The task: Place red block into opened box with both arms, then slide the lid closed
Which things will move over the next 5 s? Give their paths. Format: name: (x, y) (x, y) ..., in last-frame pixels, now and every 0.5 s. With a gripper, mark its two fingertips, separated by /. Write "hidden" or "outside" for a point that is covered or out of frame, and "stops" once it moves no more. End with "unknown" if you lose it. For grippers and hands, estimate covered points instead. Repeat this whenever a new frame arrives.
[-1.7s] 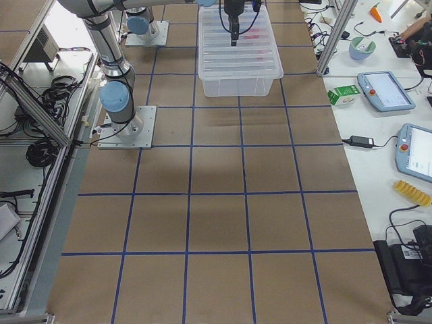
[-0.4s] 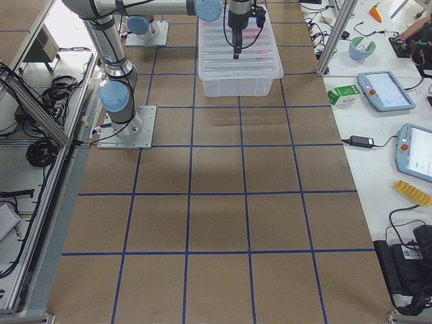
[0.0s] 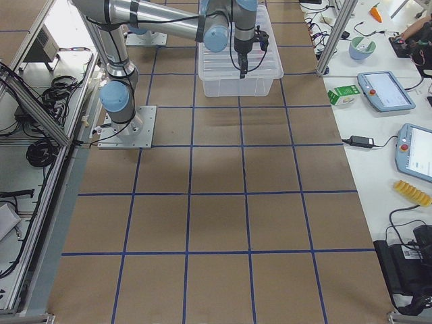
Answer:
clear plastic box lid: (238, 41) (239, 44) (239, 48) (239, 58) (240, 67) stops
robot's left gripper: outside outside outside outside outside outside (241, 2)/(241, 8) (238, 14)/(238, 20) (235, 16)/(235, 20) (236, 13)/(236, 16) outside
robot's right gripper: (240, 65)/(242, 79) (242, 76)/(244, 89) (242, 89)/(246, 100) (242, 104)/(246, 116) (242, 108)/(245, 120) (243, 104)/(247, 116) (245, 81)/(250, 92) (240, 45)/(242, 58) (236, 34)/(236, 48) stops

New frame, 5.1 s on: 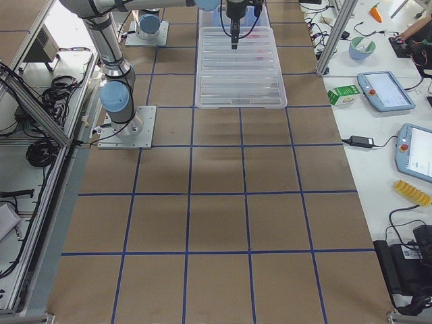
robot's left gripper: outside outside (233, 13)/(233, 16) (227, 25)/(227, 28) (223, 31)/(223, 34) (221, 35)/(220, 38) (221, 34)/(220, 39) (229, 16)/(229, 25) outside/(234, 2) outside outside
robot's right gripper: (235, 35)/(234, 49) (235, 35)/(234, 49) (235, 35)/(234, 49) (235, 35)/(235, 48) (236, 36)/(235, 49) (237, 39)/(237, 53) (237, 57)/(241, 73) (233, 73)/(239, 90) (229, 96)/(232, 114) (231, 114)/(233, 131) (233, 109)/(234, 125)

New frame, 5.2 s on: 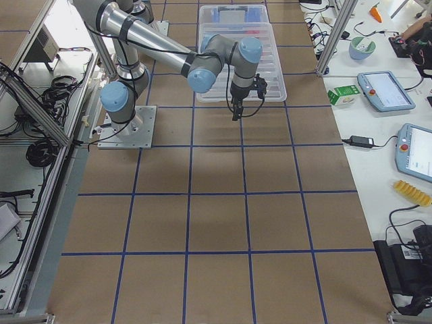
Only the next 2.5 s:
clear plastic box lid: (240, 61) (239, 46) (238, 41) stops
robot's right gripper: (234, 104)/(235, 120) (237, 87)/(239, 102) (240, 79)/(243, 93) (245, 62)/(248, 75) (239, 34)/(241, 47) (237, 30)/(239, 44)

